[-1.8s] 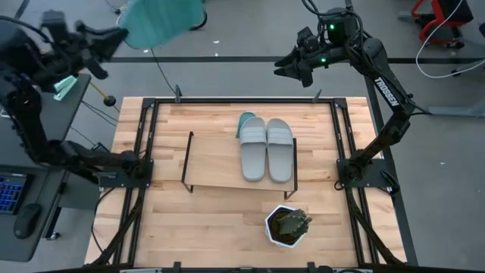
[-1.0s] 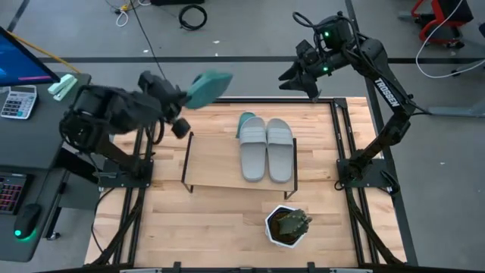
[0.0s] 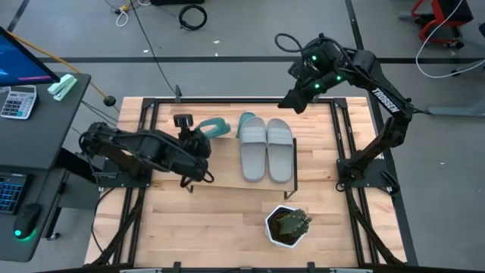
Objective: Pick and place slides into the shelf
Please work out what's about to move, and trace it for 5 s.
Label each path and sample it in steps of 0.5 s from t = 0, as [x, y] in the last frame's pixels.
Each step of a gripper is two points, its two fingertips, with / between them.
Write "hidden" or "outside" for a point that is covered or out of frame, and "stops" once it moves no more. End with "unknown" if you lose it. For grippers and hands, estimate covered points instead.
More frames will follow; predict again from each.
teal slide sandal: [208, 130] [215, 129] [223, 127] [217, 129] [218, 134] [223, 138] [225, 142] [225, 145] [225, 153] [225, 161] [225, 166]
robot's left gripper: [202, 135]/[202, 136] [207, 128]/[208, 130] [215, 135]/[215, 136] [210, 138]/[210, 139] [211, 141]/[211, 143] [215, 149]/[216, 151] [218, 167]/[218, 169] [218, 170]/[218, 172] [214, 178]/[214, 180] [219, 191]/[219, 193] [218, 198]/[218, 200]
robot's right gripper: [277, 108]/[282, 102] [274, 127]/[278, 119] [288, 130]/[290, 121] [298, 125]/[300, 116] [301, 130]/[302, 119] stops

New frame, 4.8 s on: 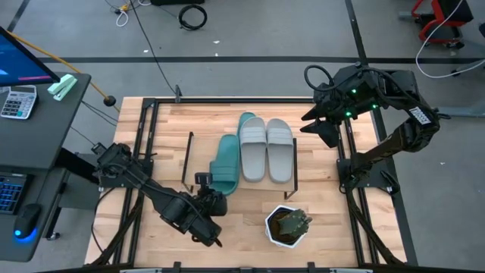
robot's left gripper: [218, 195]/[218, 197] [218, 201]/[218, 203] [218, 202]/[218, 204] [222, 205]/[222, 207] [222, 201]/[222, 202] [222, 198]/[222, 199] [224, 195]/[224, 196] [225, 192]/[225, 194] [224, 194]/[223, 195] stops
robot's right gripper: [300, 131]/[302, 120] [301, 131]/[302, 121] [301, 131]/[302, 121] [301, 135]/[302, 124] [301, 136]/[302, 126] [301, 136]/[302, 126] [301, 142]/[301, 131] [299, 145]/[299, 134] stops

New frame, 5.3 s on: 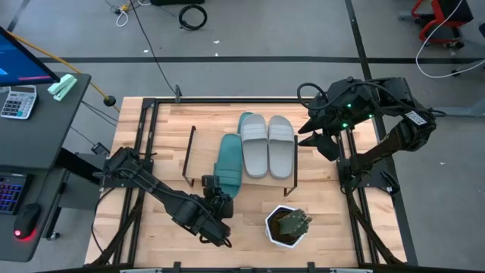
robot's left gripper: [222, 192]/[222, 202] [221, 194]/[221, 205] [215, 192]/[216, 203] [212, 160]/[215, 168] [195, 130]/[197, 135] [190, 129]/[191, 133] [187, 117]/[188, 120] [188, 111]/[189, 114] stops
robot's right gripper: [299, 145]/[299, 134] [299, 146]/[299, 134] [299, 147]/[299, 136] [297, 140]/[297, 128] [277, 122]/[279, 112] [255, 95]/[261, 90] [251, 89]/[258, 86] [252, 97]/[259, 96] [248, 105]/[256, 104] stops

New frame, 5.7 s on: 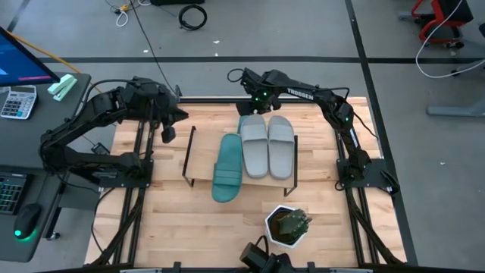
robot's right gripper: [248, 116]/[257, 115] [250, 114]/[258, 113] [249, 113]/[258, 112] [247, 115]/[256, 115] [249, 118]/[257, 119] [248, 122]/[253, 123] [247, 117]/[247, 117] [241, 107]/[241, 107] [236, 109]/[239, 110] [236, 112]/[242, 112] [237, 113]/[242, 113]

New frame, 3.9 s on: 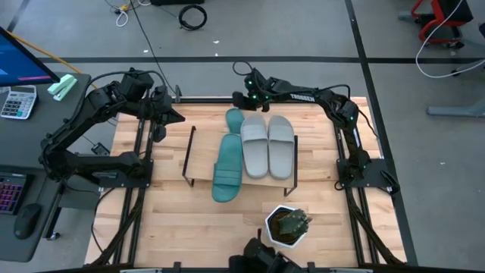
robot's left gripper: [185, 119]/[185, 120] [185, 119]/[185, 120] [191, 113]/[191, 114] [202, 110]/[202, 111] [217, 107]/[217, 108] [227, 93]/[227, 93] [226, 101]/[228, 103] [225, 108]/[231, 112] [224, 111]/[230, 115] [227, 111]/[233, 115] [228, 117]/[234, 120]
robot's right gripper: [238, 108]/[239, 108] [236, 112]/[242, 112] [237, 112]/[243, 113] [245, 103]/[251, 103] [252, 96]/[258, 95] [254, 117]/[259, 113] [260, 120]/[264, 116] [260, 123]/[264, 118] [259, 130]/[262, 126] stops

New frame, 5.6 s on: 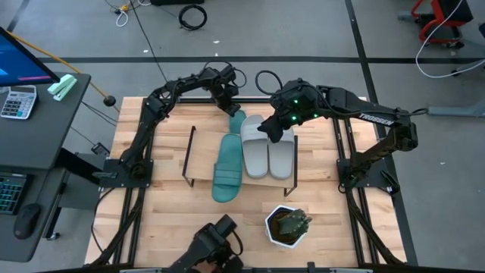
teal slide sandal: [239, 133] [234, 124] [230, 115] [221, 105] [212, 92] [209, 108] [212, 121] [210, 129] [205, 143] [198, 165] [192, 184]
robot's left gripper: [232, 115]/[233, 115] [228, 105]/[228, 105] [223, 96]/[224, 96] [212, 81]/[213, 82] [200, 63]/[200, 63] [197, 77]/[198, 78] [207, 91]/[207, 91] [196, 89]/[196, 89] [201, 113]/[201, 114] [193, 132]/[193, 132] [193, 143]/[193, 144]
robot's right gripper: [257, 129]/[261, 125] [257, 129]/[261, 124] [257, 128]/[261, 123] [256, 127]/[260, 122] [256, 127]/[260, 122] [257, 128]/[260, 121] [264, 137]/[264, 128] [270, 138]/[270, 130] [270, 148]/[270, 139] [268, 145]/[270, 137] [268, 151]/[269, 142]

